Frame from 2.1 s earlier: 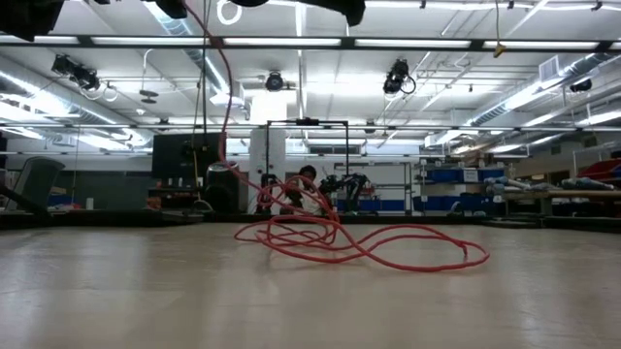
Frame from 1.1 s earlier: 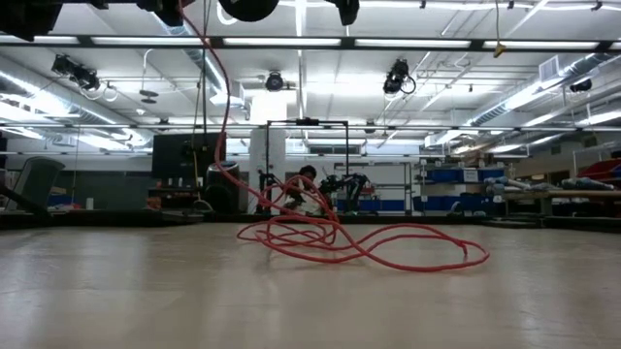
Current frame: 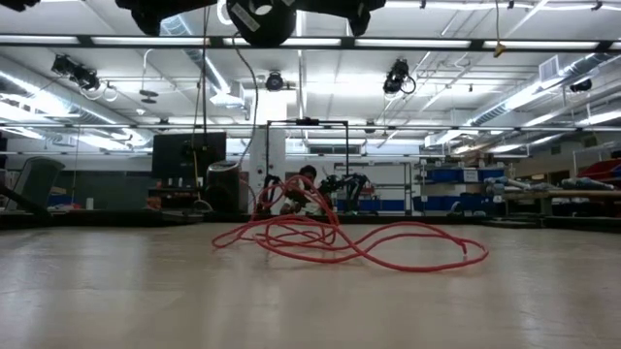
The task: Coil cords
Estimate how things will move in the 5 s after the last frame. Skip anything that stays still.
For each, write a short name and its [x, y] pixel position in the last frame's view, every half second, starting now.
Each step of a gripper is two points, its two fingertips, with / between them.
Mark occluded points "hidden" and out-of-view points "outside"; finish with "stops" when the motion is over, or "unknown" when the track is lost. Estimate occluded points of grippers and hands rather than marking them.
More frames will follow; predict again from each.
red cord: [320, 217] [320, 216] [320, 216] [322, 216] [324, 215] [324, 215] [334, 218] [337, 220] [336, 222] [339, 219] [345, 214]
black spool: [262, 15] [261, 9] [260, 2] [264, 0] [263, 0] [266, 0] [259, 21] [255, 25] [253, 15] [247, 27] [237, 52]
robot's left gripper: outside outside outside outside outside outside [247, 4]/[247, 4] [231, 52]/[231, 52] [234, 20]/[234, 20] [227, 41]/[227, 41] [222, 52]/[222, 52]
robot's right gripper: [289, 3]/[289, 3] outside outside outside [298, 39]/[300, 46] [255, 43]/[258, 48] [290, 60]/[290, 61] outside [246, 67]/[246, 67] [333, 65]/[333, 65] outside

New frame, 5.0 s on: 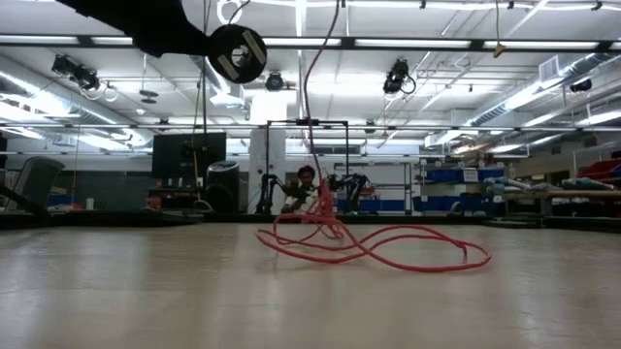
red cord: [345, 213] [347, 220] [347, 219] [360, 214] [375, 208] [374, 210] [374, 210] [379, 207] [392, 206] [389, 209] [372, 213]
black spool: [237, 53] [242, 13] [253, 1] [240, 25] [223, 54] [242, 28] [253, 17] [226, 73] [226, 58] [244, 17] [260, 10]
robot's left gripper: [222, 50]/[222, 50] [226, 11]/[226, 11] outside [217, 77]/[217, 77] [208, 59]/[208, 59] [208, 29]/[208, 29] [234, 38]/[234, 38] [202, 97]/[202, 97] [212, 53]/[212, 53] [228, 19]/[228, 19] [255, 0]/[255, 0]
robot's right gripper: outside [271, 30]/[271, 30] [333, 130]/[333, 131] [375, 22]/[375, 22] outside outside [400, 114]/[400, 114] outside outside [352, 37]/[352, 40] [387, 78]/[392, 85]

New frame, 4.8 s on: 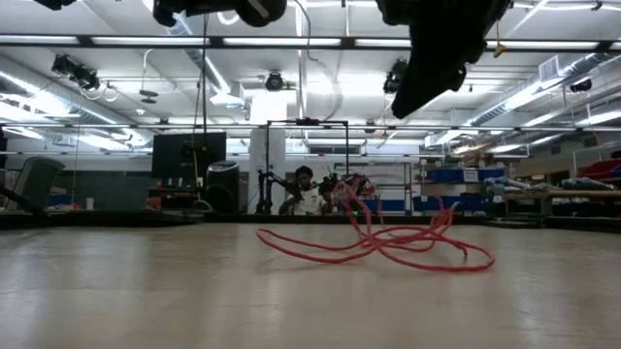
red cord: [380, 213] [363, 213] [353, 210] [352, 209] [352, 208] [353, 207] [354, 208] [355, 210] stops
black spool: [258, 1] [262, 20] hidden hidden hidden hidden hidden [252, 2] [260, 7] stops
robot's left gripper: [247, 2]/[247, 2] [246, 34]/[246, 34] outside outside outside outside outside outside outside outside outside
robot's right gripper: [398, 109]/[399, 114] outside outside outside outside outside outside outside [276, 0]/[276, 0] stops

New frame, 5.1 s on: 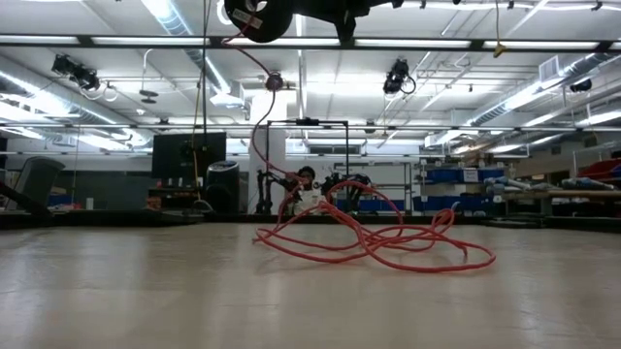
black spool: [258, 11] [259, 14] [257, 8] [257, 4] [261, 2] [266, 1] [272, 0] hidden hidden hidden hidden
robot's left gripper: outside outside outside outside [204, 2]/[204, 2] [230, 34]/[230, 34] [219, 22]/[219, 24] outside outside outside outside
robot's right gripper: [277, 5]/[277, 5] [277, 7]/[277, 7] [277, 6]/[277, 6] [278, 7]/[278, 7] outside outside outside outside outside outside outside

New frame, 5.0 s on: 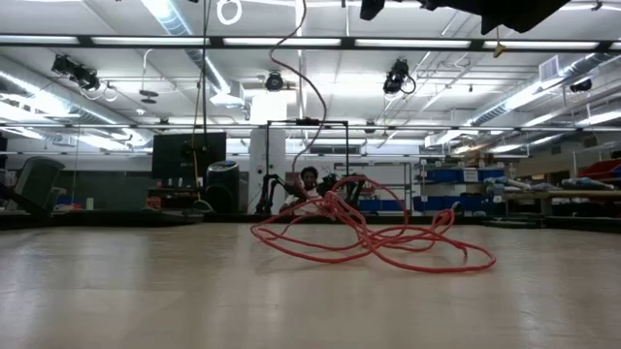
red cord: [361, 210] [361, 210] [361, 210] [361, 211] [361, 212] [361, 212] [361, 212] [361, 210] [361, 209] [369, 211] [376, 204]
black spool: hidden hidden hidden hidden [288, 0] [289, 0] [290, 0] hidden hidden [286, 0] [262, 44]
robot's left gripper: outside outside outside outside outside outside outside outside outside outside [247, 35]/[247, 35]
robot's right gripper: outside outside outside outside outside [302, 67]/[304, 76] [304, 88]/[305, 95] [304, 89]/[305, 95] [305, 95]/[305, 95] [346, 95]/[346, 95] [394, 18]/[394, 18]

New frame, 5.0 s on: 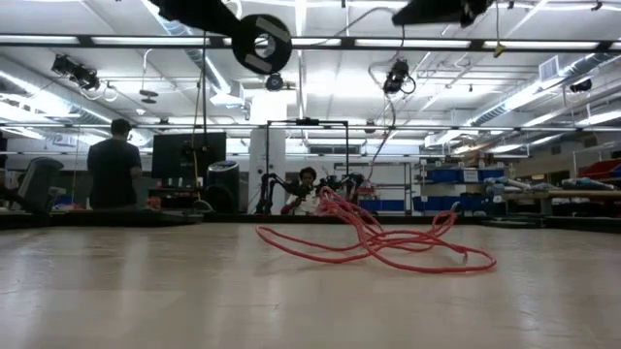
red cord: [376, 204] [367, 204] [364, 209] [365, 211] [367, 213] [363, 211] [362, 210] [363, 210] [363, 213] [371, 215] [370, 217]
black spool: [262, 44] [261, 49] [268, 39] [285, 20] [301, 1] hidden hidden hidden [292, 9] [303, 2] [301, 0]
robot's left gripper: [247, 35]/[247, 35] [246, 42]/[246, 42] [249, 38]/[249, 38] [254, 42]/[254, 42] outside outside outside outside [276, 10]/[276, 10] outside outside
robot's right gripper: [394, 18]/[394, 18] outside outside outside outside outside outside outside outside outside outside

